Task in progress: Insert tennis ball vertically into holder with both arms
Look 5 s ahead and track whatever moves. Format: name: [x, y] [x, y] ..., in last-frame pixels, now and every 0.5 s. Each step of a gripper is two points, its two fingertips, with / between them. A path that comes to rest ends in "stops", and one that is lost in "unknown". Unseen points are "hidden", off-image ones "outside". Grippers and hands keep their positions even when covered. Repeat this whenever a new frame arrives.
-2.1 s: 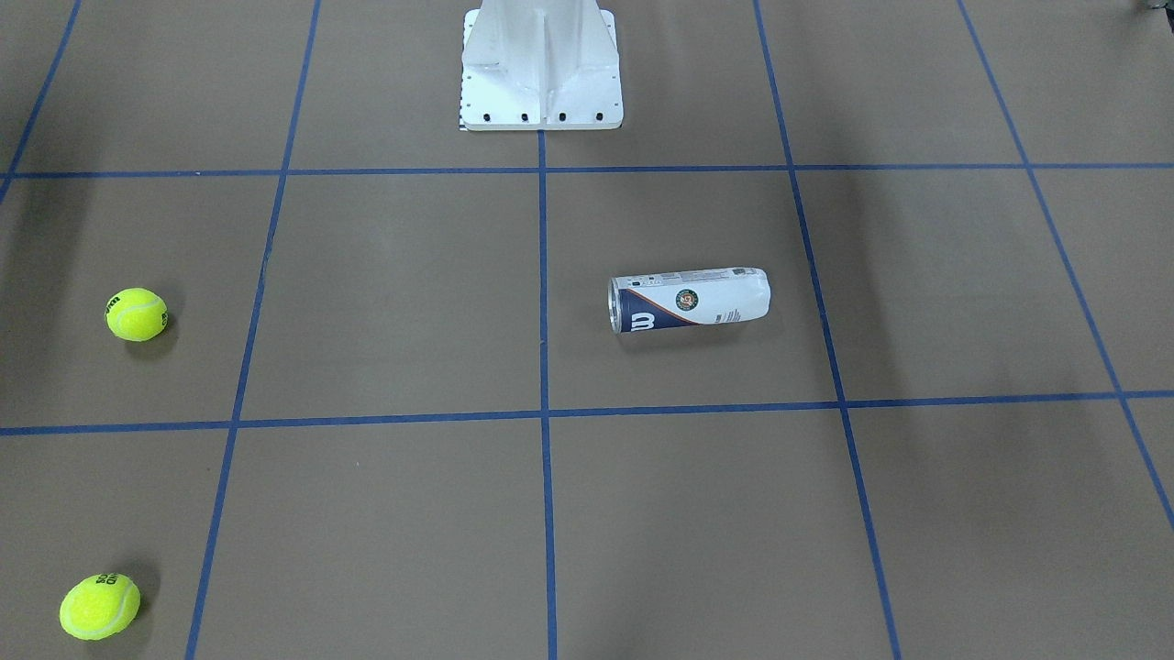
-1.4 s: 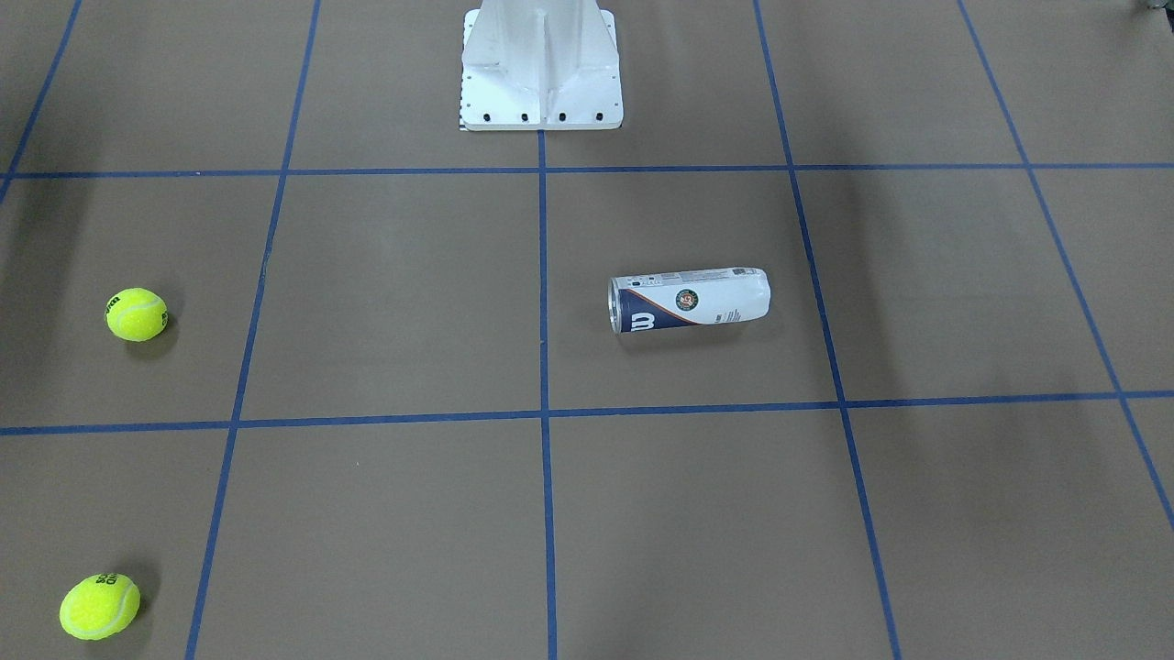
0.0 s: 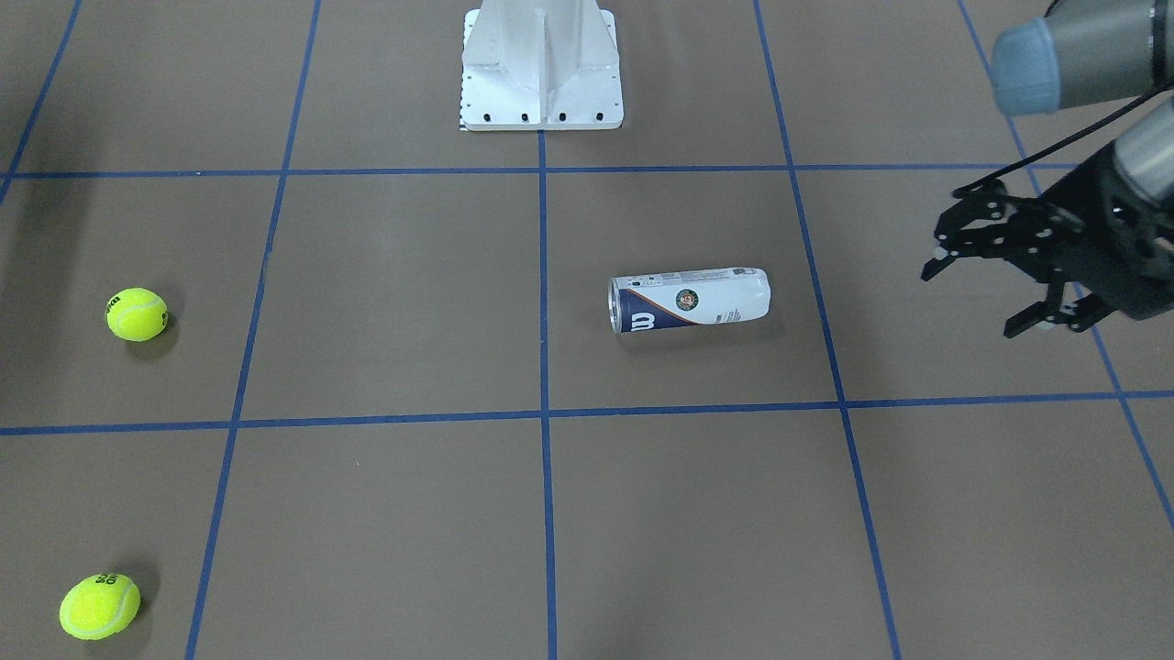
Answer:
robot's left gripper: [998, 329]/[923, 275] [804, 345]/[751, 280] [677, 308]/[647, 250] [645, 312]/[628, 255] [615, 319]/[605, 265] [615, 326]/[605, 272] [619, 331]/[609, 277] [615, 330]/[605, 277] [616, 330]/[606, 277] stops

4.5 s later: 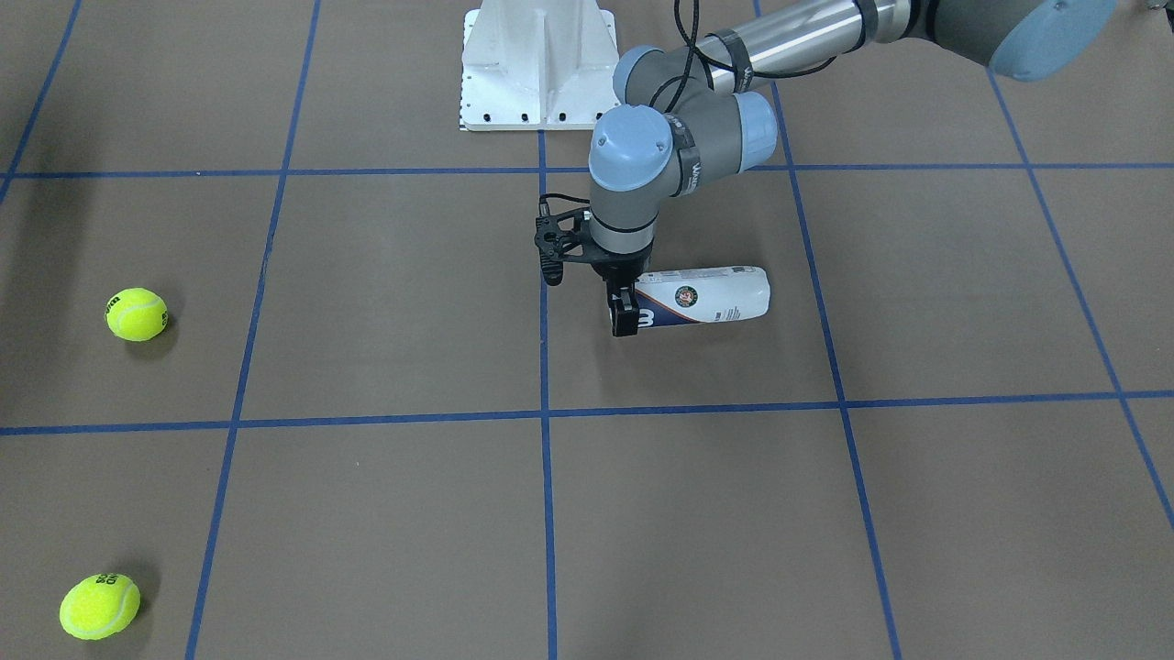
white and blue tennis ball can: [688, 299] [685, 296] [680, 293] [629, 296] [578, 298] [571, 306] [602, 320] [600, 318] [592, 312] [583, 306] [582, 303]
robot's left gripper: [619, 332]/[609, 280] [619, 330]/[610, 285] [604, 318]/[595, 272] [575, 300]/[552, 253] [547, 305]/[499, 255] [600, 334]/[548, 278] [628, 339]/[579, 286] [614, 316]/[567, 266] [604, 308]/[559, 260] [596, 306]/[553, 258] [594, 305]/[550, 257]

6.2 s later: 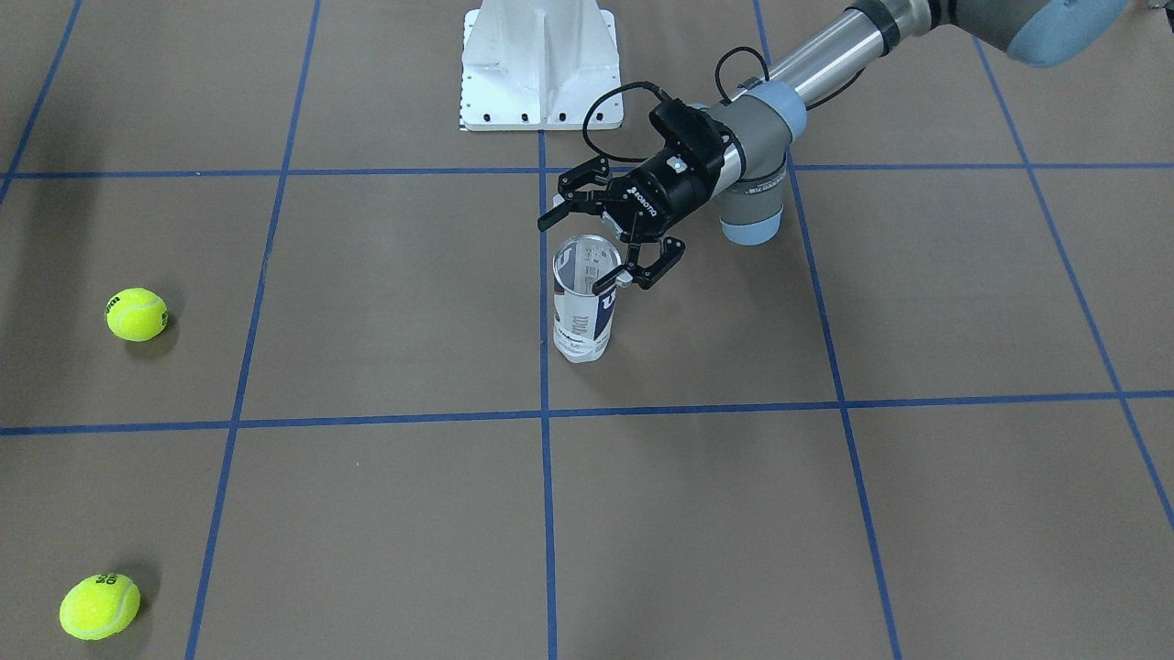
robot's left gripper: [593, 282]/[542, 222] [604, 259]/[548, 198] [690, 246]/[624, 191] [741, 276]/[680, 225] [740, 293]/[682, 246] [742, 302]/[686, 255] [740, 306]/[684, 260] [740, 307]/[684, 261] [740, 307]/[684, 261] [740, 307]/[683, 261] [736, 316]/[681, 270]
robot's right gripper: outside outside outside outside [45, 274]/outside [130, 295]/[62, 300] [155, 308]/[86, 314] [167, 316]/[98, 322] [174, 322]/[108, 328] [175, 323]/[128, 328] [166, 322]/[118, 330]

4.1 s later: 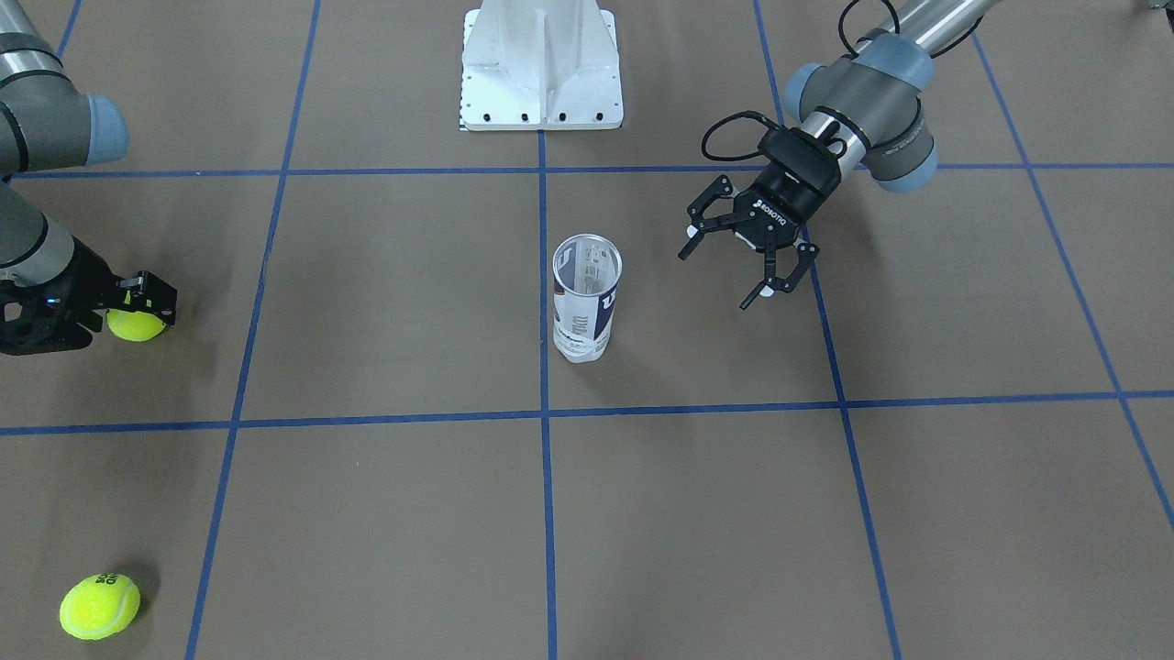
yellow tennis ball: [136, 313] [144, 313] [135, 315] [129, 319] [131, 324] [141, 320] [151, 317] [159, 314] [163, 311] [168, 305] [172, 298]
robot's left gripper: [740, 307]/[684, 261] [740, 307]/[683, 261] [735, 319]/[680, 274] [708, 323]/[657, 279] [669, 304]/[622, 258] [637, 301]/[591, 254] [632, 317]/[586, 273] [617, 320]/[572, 276] [612, 322]/[566, 278] [604, 330]/[558, 286] [609, 336]/[561, 293]
robot's right gripper: [174, 322]/[109, 328] [177, 322]/[129, 328] [164, 322]/[116, 331] [154, 332]/[103, 344] [168, 332]/[115, 345] [173, 328]/[121, 341] [187, 326]/[136, 339] [193, 326]/[141, 338] [196, 323]/[145, 336] [201, 315]/[150, 329] [205, 308]/[154, 323]

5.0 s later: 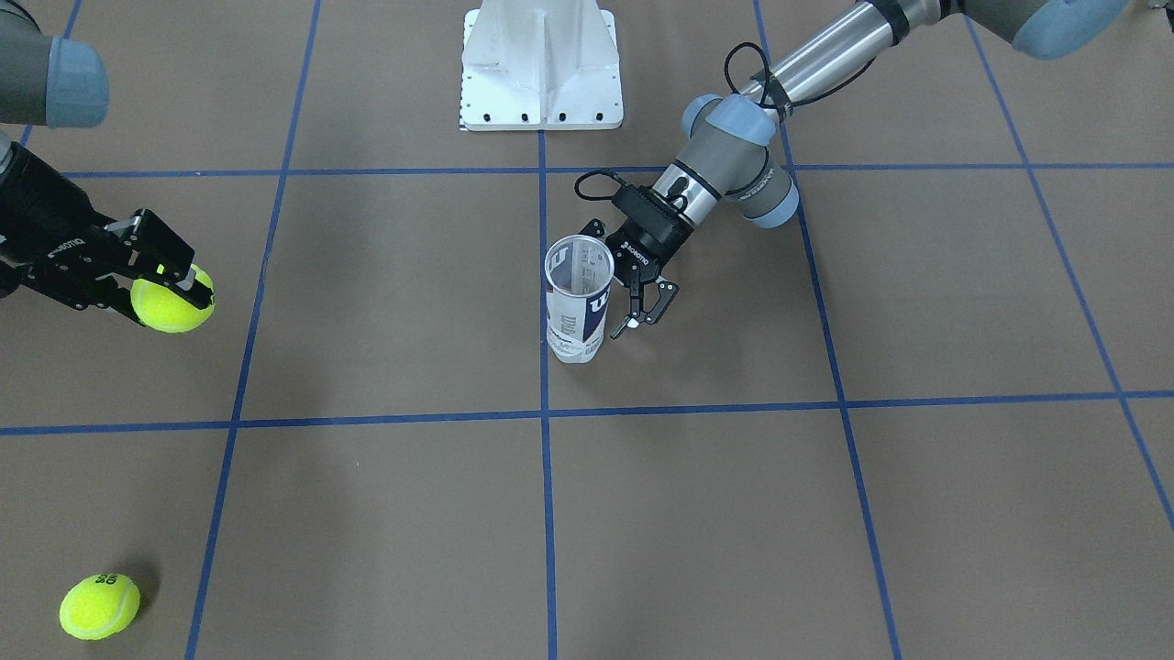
yellow tennis ball: [172, 297] [187, 292] [275, 270] [374, 245] [448, 235] [508, 232] [568, 230] [574, 234] [569, 240] [571, 256] [572, 269]
robot's left gripper: [609, 336]/[561, 294] [597, 343]/[549, 301] [592, 348]/[544, 306] [594, 349]/[546, 307] [594, 349]/[545, 307] [588, 348]/[539, 306] stops
robot's right gripper: [206, 308]/[155, 323] [219, 302]/[168, 319] [271, 284]/[220, 303] [399, 253]/[346, 275] [559, 227]/[500, 247] [615, 230]/[557, 247] [616, 239]/[560, 254] [610, 245]/[554, 259] [605, 249]/[550, 261] [603, 251]/[546, 262] [614, 244]/[536, 258]

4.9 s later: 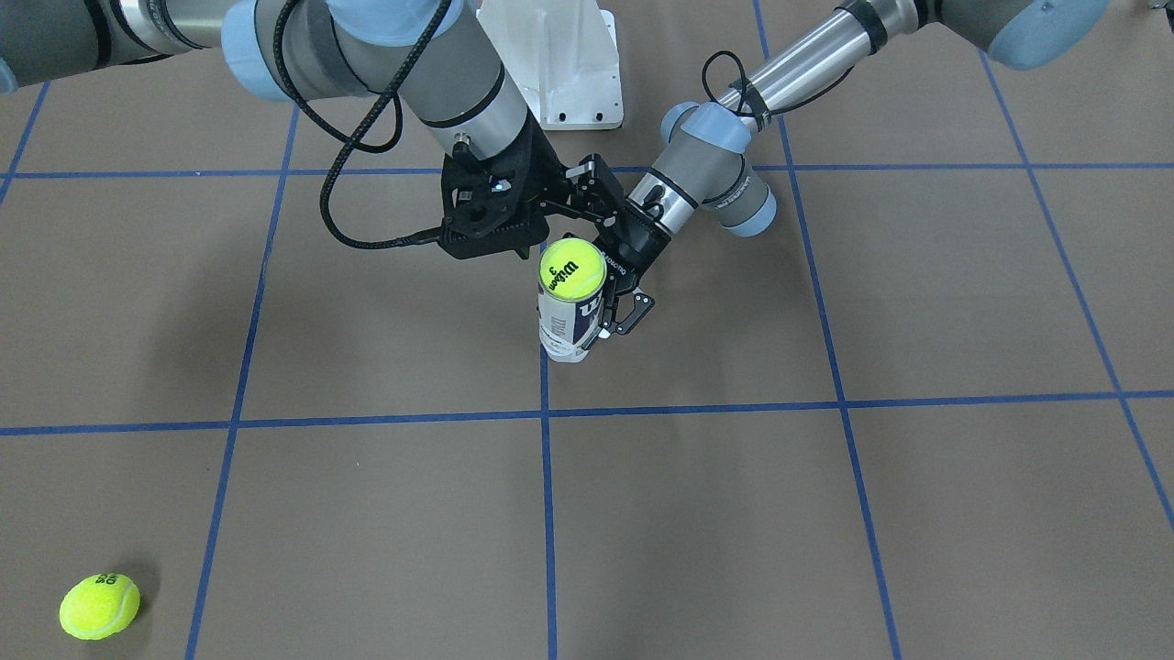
yellow tennis ball: [572, 269] [572, 269] [572, 269] [571, 281] [569, 304] [567, 327] stops
robot's right gripper: [613, 245]/[536, 259] [618, 238]/[542, 252] [596, 245]/[574, 250] [584, 251]/[584, 251] [585, 257]/[585, 257] [590, 253]/[590, 253] [593, 249]/[593, 249] [590, 250]/[590, 250] [538, 284]/[538, 284] [322, 400]/[322, 400] [144, 488]/[142, 488]

